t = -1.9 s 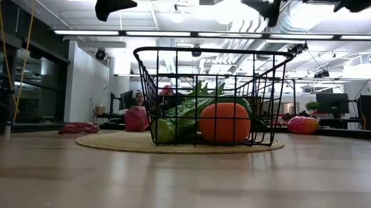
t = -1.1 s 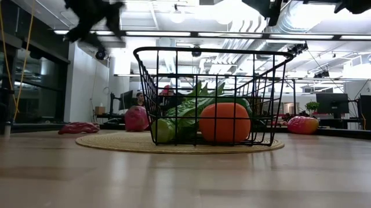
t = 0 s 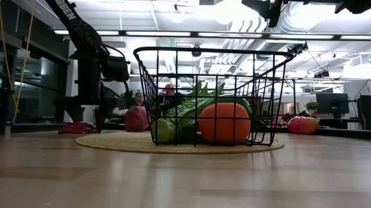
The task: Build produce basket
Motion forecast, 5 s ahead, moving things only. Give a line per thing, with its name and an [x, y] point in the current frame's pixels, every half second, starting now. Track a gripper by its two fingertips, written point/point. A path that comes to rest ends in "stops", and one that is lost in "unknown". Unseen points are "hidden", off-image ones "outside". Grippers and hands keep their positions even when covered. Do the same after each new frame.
reddish sweet potato: [79, 128] [96, 87] [114, 46] [131, 5] hidden hidden hidden [173, 94] [175, 96] [178, 99] [179, 100]
robot's left gripper: [82, 125]/[99, 126] [88, 124]/[94, 124] [116, 91]/[121, 90] outside outside outside [200, 3]/outside [194, 70]/[200, 68] [181, 82]/[193, 79] [179, 24]/[189, 11] outside

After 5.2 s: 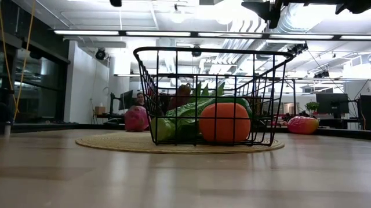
robot's right gripper: outside/[241, 4] outside/[245, 19] outside outside outside outside outside outside outside outside outside

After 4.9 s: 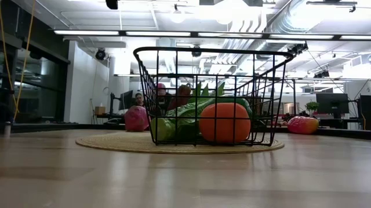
green pear: hidden hidden hidden hidden [222, 34] [227, 63] [232, 93] [232, 98] stops
robot's right gripper: outside outside outside outside [236, 9]/[236, 17] [240, 65]/[241, 69] [243, 74]/[243, 78] [245, 36]/[245, 46] outside/[235, 2] outside/[235, 1] [244, 21]/[254, 28]

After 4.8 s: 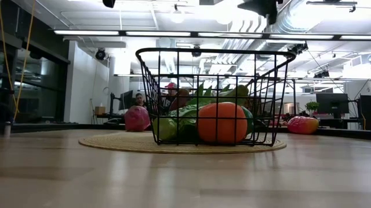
red-yellow mango: [303, 125] [303, 125] [303, 125] [303, 125] [297, 125] [290, 125] [284, 126] [286, 125] [292, 124] [294, 110] [267, 65]
robot's right gripper: outside/[237, 7] [273, 69]/[287, 68] [288, 105]/[302, 100] [290, 115]/[305, 110] [290, 124]/[304, 119] [278, 118]/[293, 116] [269, 116]/[283, 114] [271, 115]/[283, 110] [278, 126]/[290, 122] [285, 116]/[292, 113] [252, 42]/[258, 48]

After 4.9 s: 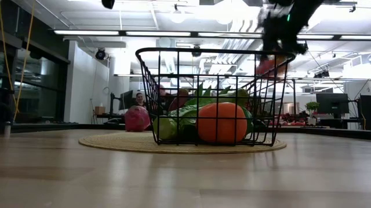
red-yellow mango: [271, 67] [252, 55] [233, 42] [214, 29] [206, 79] [194, 89] [189, 90] stops
robot's left gripper: outside outside outside outside outside outside outside outside [125, 11]/outside [29, 28]/outside outside
robot's right gripper: [260, 63]/[267, 67] [242, 3]/[245, 12] [211, 1]/[213, 17] [198, 16]/[198, 35] [188, 65]/[191, 82] [210, 44]/[210, 64] outside/[242, 17] outside outside/[246, 2] outside/[245, 7] outside/[246, 17]

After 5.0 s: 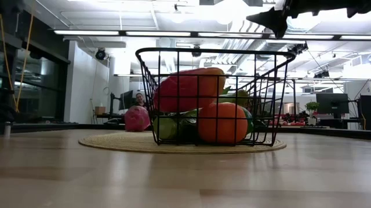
round pinkish-red fruit: hidden hidden hidden [104, 5] [133, 3] [181, 1] [183, 18] [185, 67] hidden hidden hidden
robot's left gripper: outside outside outside [38, 29]/outside outside outside [185, 13]/outside [185, 63]/[187, 56] [172, 60]/[174, 51] outside [159, 6]/outside

